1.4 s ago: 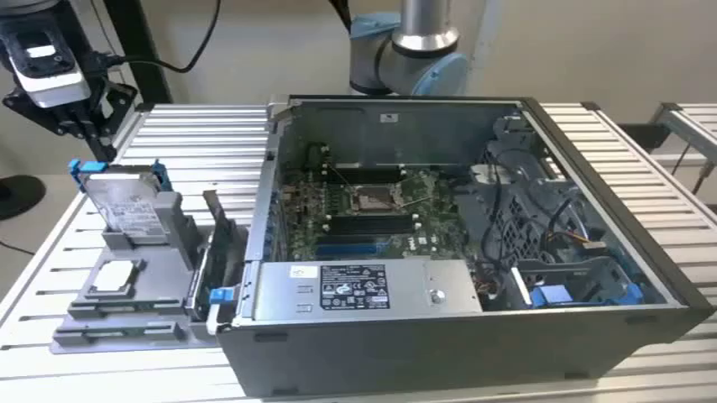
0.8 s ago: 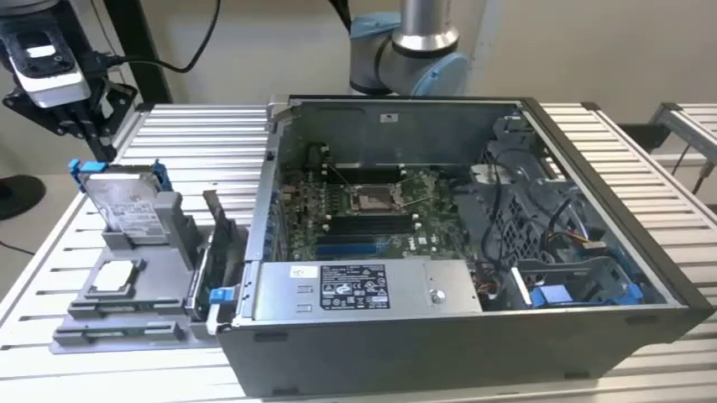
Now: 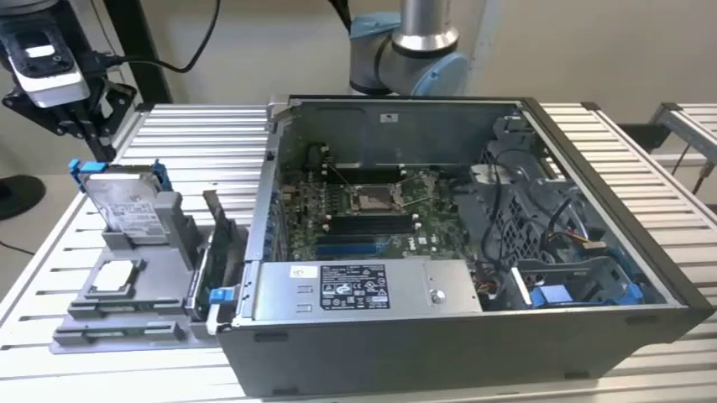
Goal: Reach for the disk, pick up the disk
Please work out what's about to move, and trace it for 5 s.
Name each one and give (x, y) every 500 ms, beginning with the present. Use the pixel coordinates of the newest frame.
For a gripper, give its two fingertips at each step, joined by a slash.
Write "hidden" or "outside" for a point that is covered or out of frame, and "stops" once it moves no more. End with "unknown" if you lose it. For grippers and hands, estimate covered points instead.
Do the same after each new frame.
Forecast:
black two-finger gripper: (104, 160)/(112, 158) (97, 158)/(106, 156) (90, 156)/(99, 154) (85, 153)/(94, 150) (84, 150)/(94, 147) (85, 148)/(95, 146) (85, 148)/(95, 146) (80, 151)/(96, 149) (75, 154)/(96, 152) (70, 156)/(96, 155) (68, 157)/(97, 155)

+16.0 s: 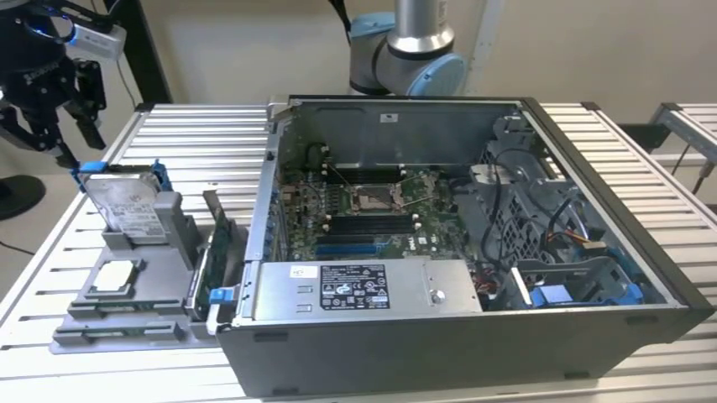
black two-finger gripper: (71, 169)/(97, 148) (72, 169)/(97, 148) (73, 170)/(96, 149) (76, 170)/(95, 149) (77, 171)/(94, 150) (78, 171)/(93, 150) (79, 173)/(94, 150) (80, 175)/(97, 151) (81, 178)/(99, 152) (84, 182)/(103, 155) (87, 187)/(108, 160)

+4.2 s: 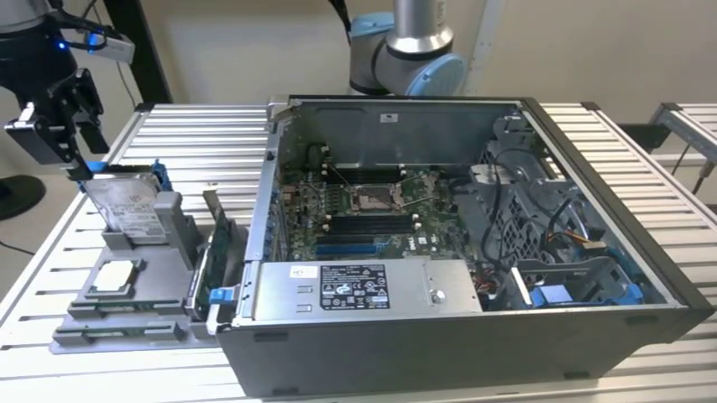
black two-finger gripper: (82, 179)/(100, 152) (85, 184)/(105, 157) (88, 188)/(108, 161) (90, 191)/(110, 164) (93, 195)/(112, 167) (95, 198)/(114, 170) (97, 201)/(116, 173) (98, 203)/(117, 175) (100, 206)/(118, 178) (101, 208)/(119, 180) (104, 208)/(118, 185)

